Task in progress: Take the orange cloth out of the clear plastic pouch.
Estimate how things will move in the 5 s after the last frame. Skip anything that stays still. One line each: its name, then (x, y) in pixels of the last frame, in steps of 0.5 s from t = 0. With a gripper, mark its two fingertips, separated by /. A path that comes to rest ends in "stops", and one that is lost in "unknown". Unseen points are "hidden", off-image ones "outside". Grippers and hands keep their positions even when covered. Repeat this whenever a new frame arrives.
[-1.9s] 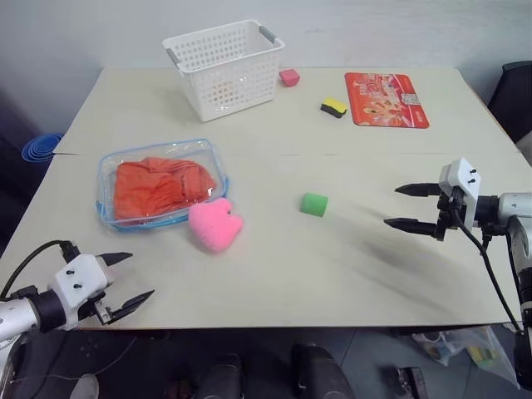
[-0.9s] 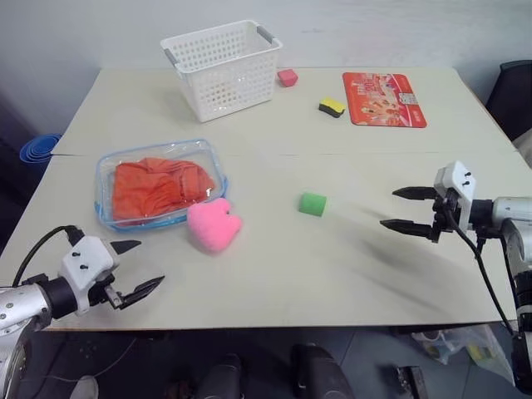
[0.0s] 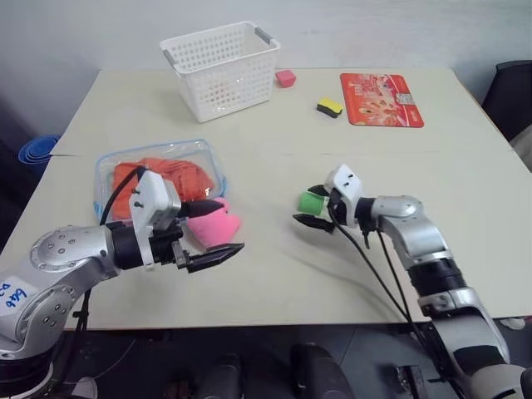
green foam cylinder: (313, 204) (315, 200) (443, 188) (460, 202) (474, 214) hidden hidden hidden hidden (496, 225) hidden
clear plastic pouch with blue trim: (161, 185) (164, 185) (170, 181) (160, 185) (157, 186) (171, 181) (175, 179) (188, 170) (274, 185) (322, 197) (321, 199)
orange cloth: (160, 188) (163, 187) (170, 185) (160, 188) (156, 190) (170, 185) (173, 182) (185, 174) (269, 185) (316, 197) (316, 198)
pink plush heart: (214, 224) (216, 224) (223, 223) (215, 226) (211, 226) (222, 224) (223, 222) (223, 219) (296, 248) (337, 265) (341, 265)
left gripper: (224, 204)/(244, 244) (221, 214)/(240, 253) (243, 203)/(261, 245) (239, 196)/(257, 238) (201, 204)/(220, 238) (128, 214)/(146, 238) (132, 210)/(141, 224) (158, 206)/(161, 209) (234, 211)/(234, 215) (272, 215)/(273, 227) (266, 204)/(272, 246)
right gripper: (307, 190)/(293, 216) (306, 191)/(297, 204) (435, 180)/(426, 185) (444, 161)/(421, 172) (399, 153)/(375, 179) (306, 195)/(310, 238) (299, 210)/(304, 254) (315, 192)/(312, 233) (369, 190)/(357, 223) (398, 199)/(382, 233) (398, 190)/(383, 227)

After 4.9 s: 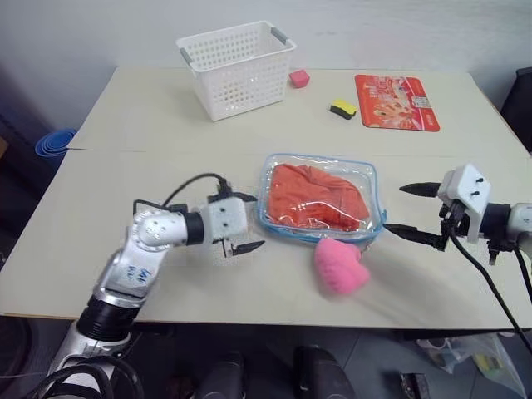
green foam cylinder: hidden hidden (496, 225) (493, 224) (485, 222) hidden hidden (494, 223) (496, 225) stops
clear plastic pouch with blue trim: (321, 199) (320, 199) (319, 199) (316, 197) (317, 186) (327, 195) (321, 205) (327, 207) (331, 206) (336, 205) (339, 202)
orange cloth: (316, 198) (315, 198) (314, 198) (311, 196) (312, 185) (319, 195) (314, 205) (319, 206) (323, 205) (328, 203) (329, 201)
pink plush heart: (341, 265) (340, 266) (340, 266) (340, 264) (295, 243) (213, 246) (206, 257) (220, 263) (225, 260) (230, 257) (241, 250)
left gripper: (258, 199)/(265, 242) (299, 226)/(300, 261) (341, 253)/(334, 281) (335, 257)/(331, 270) (284, 235)/(289, 246) (196, 238)/(205, 247) (192, 243)/(205, 259) (155, 197)/(172, 233) (212, 207)/(223, 231) (269, 217)/(274, 229) (315, 211)/(315, 215)
right gripper: (399, 189)/(382, 225) (394, 193)/(387, 231) (389, 198)/(391, 238) (376, 212)/(376, 223) (376, 208)/(376, 211) (389, 210)/(390, 213) (383, 213)/(386, 234) (411, 225)/(406, 265) (395, 230)/(386, 269) (379, 235)/(366, 273) (367, 236)/(352, 269)

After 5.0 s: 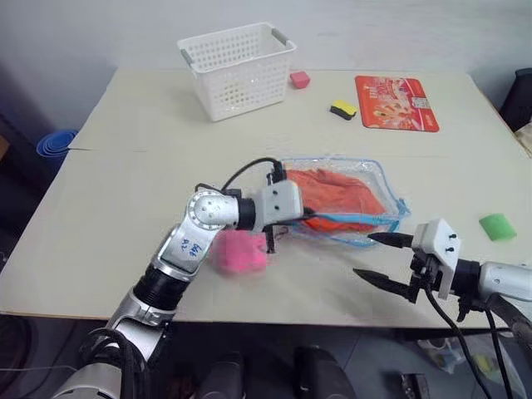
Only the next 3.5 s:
clear plastic pouch with blue trim: (339, 202) (336, 199) (332, 197) (331, 198) (334, 199) (328, 189) (310, 189) (301, 206)
orange cloth: (329, 201) (326, 200) (322, 199) (321, 199) (329, 203) (356, 225) (400, 229) (416, 209)
pink plush heart: (241, 250) (242, 250) (243, 249) (245, 248) (249, 248) (251, 246) (241, 252) (226, 266)
left gripper: (315, 211)/(315, 215) (313, 209)/(313, 214) (312, 207)/(312, 212) (318, 208)/(318, 213) (321, 199)/(323, 204) (300, 203)/(301, 207) (276, 218)/(276, 221) (274, 238)/(274, 241)
right gripper: (367, 236)/(352, 269) (358, 220)/(342, 249) (349, 204)/(332, 229) (327, 197)/(312, 226) (324, 213)/(319, 222) (355, 235)/(354, 238) (403, 238)/(402, 241) (416, 226)/(416, 229)

